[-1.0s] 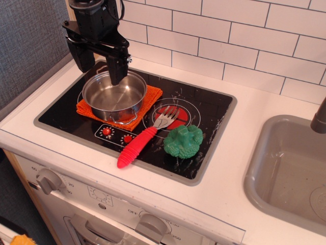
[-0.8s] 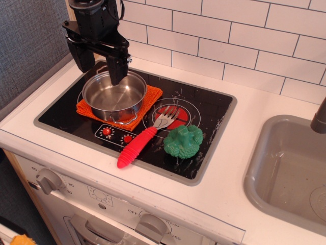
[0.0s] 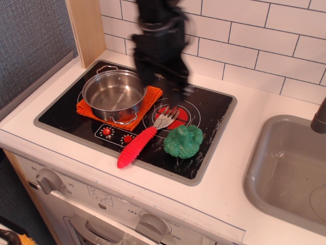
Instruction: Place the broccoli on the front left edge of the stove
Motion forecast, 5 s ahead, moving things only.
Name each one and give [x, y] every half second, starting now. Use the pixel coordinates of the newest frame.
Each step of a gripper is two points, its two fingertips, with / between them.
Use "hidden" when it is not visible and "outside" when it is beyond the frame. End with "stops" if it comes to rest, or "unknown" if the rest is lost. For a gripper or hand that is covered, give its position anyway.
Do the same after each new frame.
green toy broccoli: [183, 142] [183, 142] [183, 142] [183, 131] [182, 113] [113, 76] [42, 84] [44, 97] [50, 105] stops
black robot gripper: [147, 86]/[174, 105] [177, 106]/[203, 129] [173, 131]/[197, 159] [173, 122]/[192, 142] [171, 105]/[182, 113] [101, 71]/[114, 76] [29, 81]/[43, 84] [31, 95]/[45, 97] [35, 101]/[53, 104] [28, 65]/[58, 70] [30, 43]/[62, 50]

